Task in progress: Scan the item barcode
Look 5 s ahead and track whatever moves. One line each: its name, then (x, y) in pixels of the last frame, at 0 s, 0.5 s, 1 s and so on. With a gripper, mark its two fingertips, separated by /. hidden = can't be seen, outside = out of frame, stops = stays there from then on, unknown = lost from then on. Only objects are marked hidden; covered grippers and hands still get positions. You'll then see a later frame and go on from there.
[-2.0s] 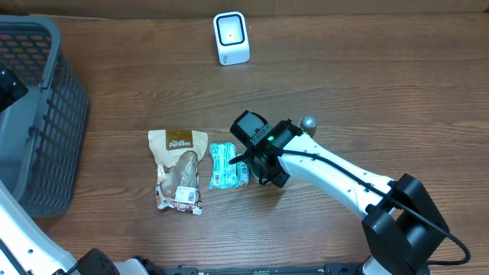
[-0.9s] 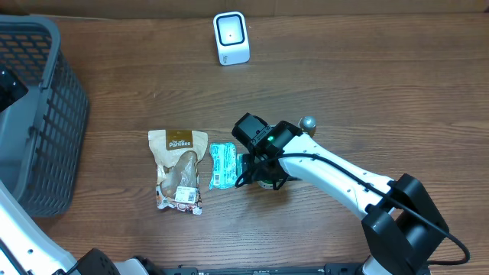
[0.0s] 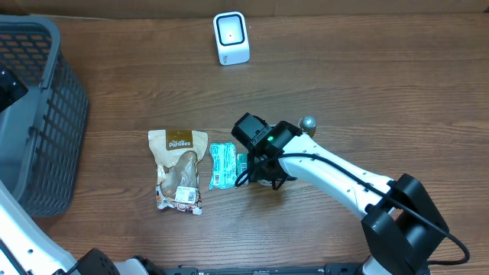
robot's right gripper: (258, 175)/(284, 173) (254, 168)/(290, 166) (255, 166)/(291, 164) (257, 167)/(291, 165) (257, 167)/(290, 164) (257, 166)/(289, 164) (258, 168)/(289, 167) (261, 170)/(286, 169) (260, 170)/(287, 169) (260, 170)/(288, 172) (266, 172)/(292, 179)

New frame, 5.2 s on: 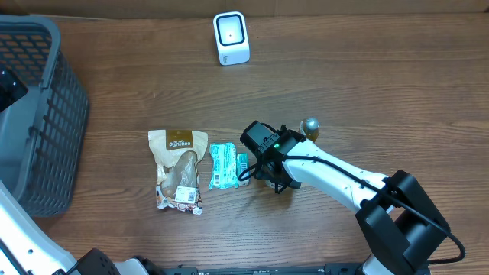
robot's right gripper: (267, 173)/(291, 178) (260, 178)/(295, 174) (266, 178)/(292, 182) (262, 173)/(284, 175) (255, 176)/(289, 170) (256, 176)/(291, 175) (251, 163)/(287, 166) (256, 166)/(284, 169) (257, 169)/(285, 172) stops

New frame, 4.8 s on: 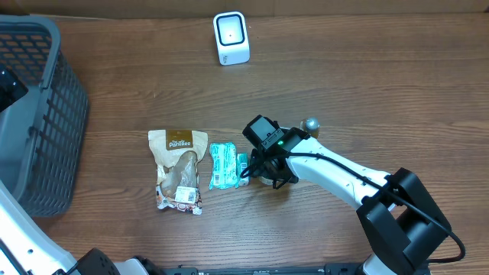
white jar with green lid: (270, 173) (272, 175) (267, 168) (237, 169) (224, 182) (220, 185) (219, 185) (227, 177) (247, 157) (242, 107) (231, 48)
robot's right gripper: (258, 170)/(284, 173) (263, 175)/(285, 177) (260, 164)/(283, 167) (219, 171)/(241, 177) (207, 182)/(227, 193) (203, 183)/(223, 195) (203, 183)/(222, 196) (206, 180)/(227, 189) (236, 158)/(259, 159) (229, 107)/(254, 103) (219, 48)/(244, 45)

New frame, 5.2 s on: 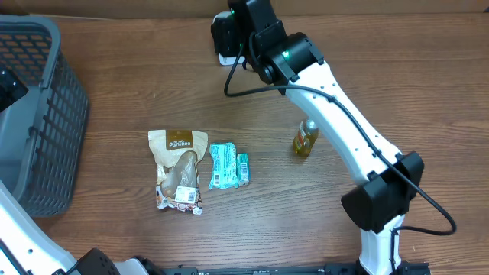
white jar with green lid: (226, 24) (225, 16) (224, 10) (226, 7) (228, 7) (228, 8) (228, 10) (228, 13) hidden hidden (381, 115)
robot's right gripper: (220, 28)/(245, 27) (222, 15)/(244, 13) (217, 14)/(238, 11) (216, 15)/(236, 12) (224, 13)/(244, 10) (222, 14)/(242, 12) (222, 14)/(242, 12) (223, 9)/(244, 6) outside (358, 67)/(384, 76) (374, 116)/(396, 127)

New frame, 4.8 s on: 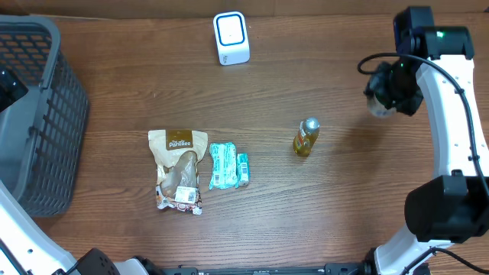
white jar with green lid: (383, 102) (378, 135) (374, 146) stops
robot's right gripper: (372, 99)/(396, 110) (368, 131)/(390, 142) (364, 141)/(385, 152) (365, 140)/(385, 151) (363, 140)/(383, 151) (360, 140)/(387, 154) (364, 130)/(394, 145) (332, 87)/(369, 96) (310, 118)/(348, 121) (302, 120)/(337, 119) (294, 122)/(325, 121)

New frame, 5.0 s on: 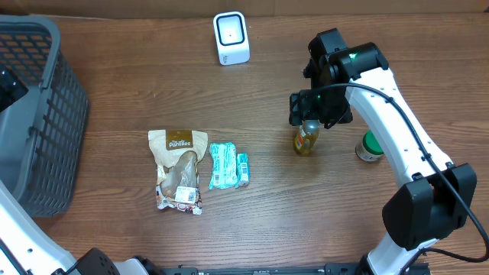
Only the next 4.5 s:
yellow bottle with silver cap: (306, 137) (306, 137) (306, 137) (306, 137) (306, 137) (306, 137) (306, 137) (301, 136) (291, 135) (280, 133)
robot's right gripper: (294, 122)/(325, 121) (298, 124)/(328, 124) (294, 132)/(323, 131) (299, 133)/(322, 133) (297, 130)/(321, 130) (298, 132)/(315, 133) (297, 133)/(317, 132) (296, 133)/(318, 131) (299, 129)/(312, 129) (289, 126)/(301, 127)

